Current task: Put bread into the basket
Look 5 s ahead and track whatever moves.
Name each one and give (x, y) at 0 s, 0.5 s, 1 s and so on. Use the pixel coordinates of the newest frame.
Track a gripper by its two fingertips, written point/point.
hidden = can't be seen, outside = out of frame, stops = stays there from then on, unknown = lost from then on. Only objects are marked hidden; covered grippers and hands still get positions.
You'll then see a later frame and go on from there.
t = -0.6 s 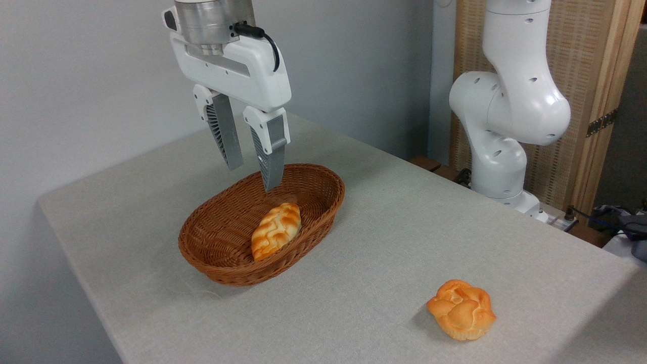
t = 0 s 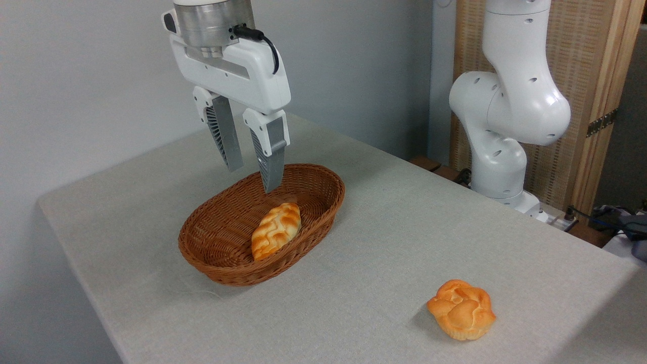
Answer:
round orange bread roll: (462, 309) (462, 309) (462, 309) (462, 309) (462, 309) (462, 309) (465, 312) (466, 308) (467, 306) (469, 306) (402, 257)
robot gripper: (235, 169)/(272, 190) (266, 171)/(303, 195) (297, 174)/(334, 199) (335, 190)/(368, 219) (385, 229)/(405, 262) (435, 268)/(441, 305) (448, 287)/(444, 328) (465, 293)/(463, 336) (468, 293)/(464, 335) (469, 306)/(468, 324) (399, 257)/(405, 272)

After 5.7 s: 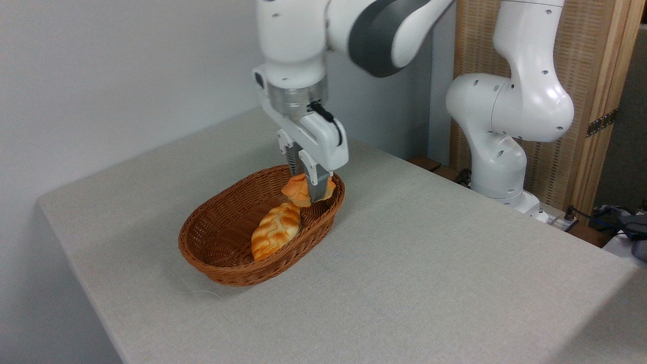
robot gripper: (300, 188)/(316, 200) (292, 187)/(314, 205) (268, 172)/(295, 196) (253, 151)/(281, 174) (253, 143)/(282, 165) (251, 152)/(282, 173) (243, 154)/(276, 175) (239, 151)/(270, 173) (239, 151)/(271, 173) (242, 157)/(274, 179) (245, 161)/(277, 183)

